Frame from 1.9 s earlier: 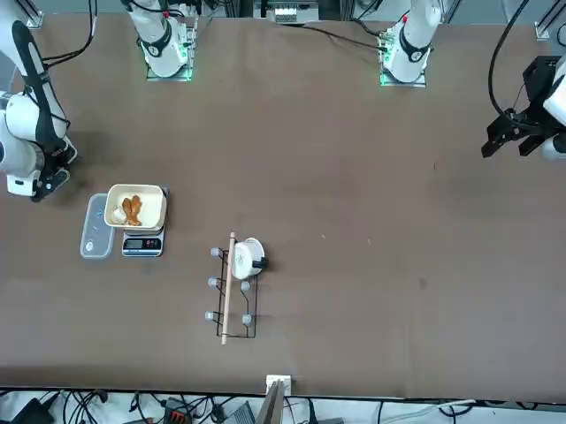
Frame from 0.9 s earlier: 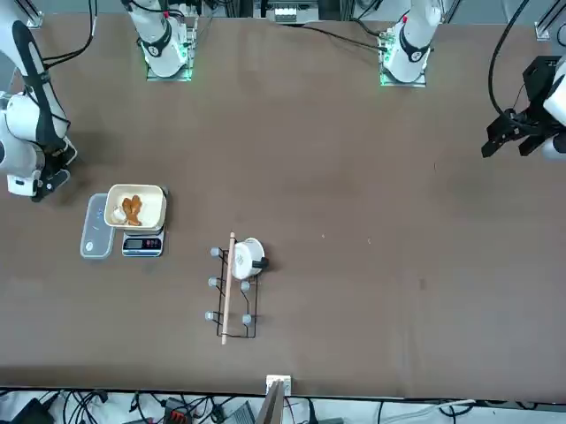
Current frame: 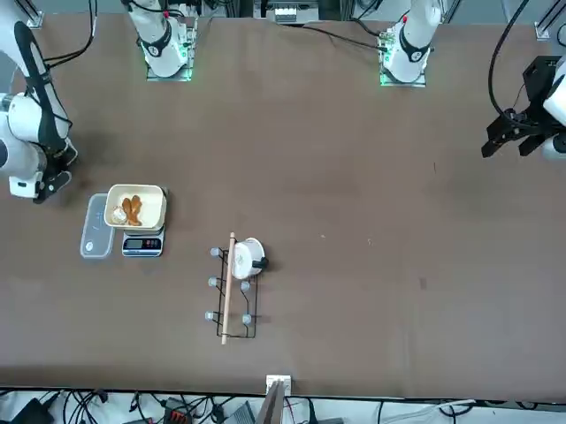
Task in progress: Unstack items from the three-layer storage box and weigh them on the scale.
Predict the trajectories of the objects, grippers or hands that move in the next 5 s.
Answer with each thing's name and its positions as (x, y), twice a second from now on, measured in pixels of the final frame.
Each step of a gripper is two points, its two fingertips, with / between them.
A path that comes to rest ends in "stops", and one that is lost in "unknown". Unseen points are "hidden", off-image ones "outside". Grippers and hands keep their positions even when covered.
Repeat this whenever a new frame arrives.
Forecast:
dark translucent drawer with orange handle: (55, 155) (58, 161) (65, 173) (67, 178) stops
left gripper: (64, 164)/(59, 169) (68, 170)/(64, 175) (74, 184)/(70, 187) (76, 188)/(72, 192) (73, 185)/(65, 192) (60, 168)/(49, 177) (69, 170)/(56, 179) (73, 172)/(59, 182) (73, 174)/(61, 182) (71, 174)/(62, 181) (82, 173)/(73, 181)

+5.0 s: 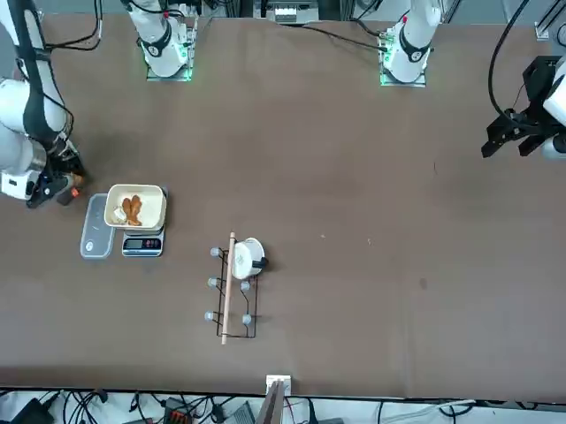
dark translucent drawer with orange handle: (67, 179) (67, 179) (67, 179) (67, 179) (67, 179) (67, 179) (65, 174) (61, 167) (57, 158) stops
golden fried chicken piece: (74, 178) (90, 185) (112, 199) (149, 213) (153, 211) stops
left gripper: (82, 173)/(73, 181) (104, 178)/(96, 185) (121, 192)/(114, 200) (129, 200)/(122, 208) (87, 187)/(80, 194) (77, 186)/(72, 191) (75, 184)/(71, 187) (70, 176)/(67, 180) (66, 168)/(62, 172) (63, 165)/(60, 168) (62, 165)/(59, 168)

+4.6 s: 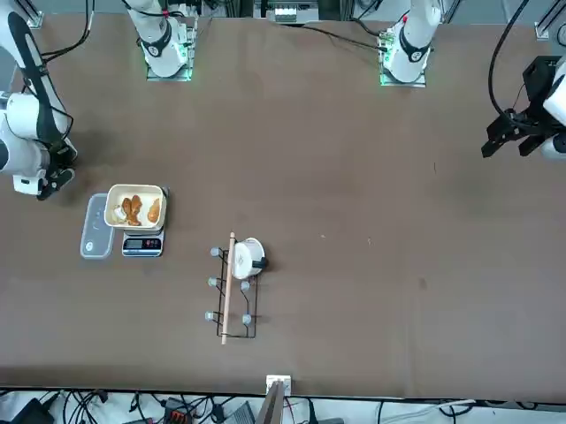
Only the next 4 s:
left gripper: (63, 164)/(59, 168) (62, 165)/(59, 168) (65, 172)/(62, 176) (81, 208)/(79, 212) (91, 216)/(89, 221) (73, 208)/(72, 213) (80, 185)/(67, 189) (86, 163)/(62, 165) (92, 141)/(57, 141)

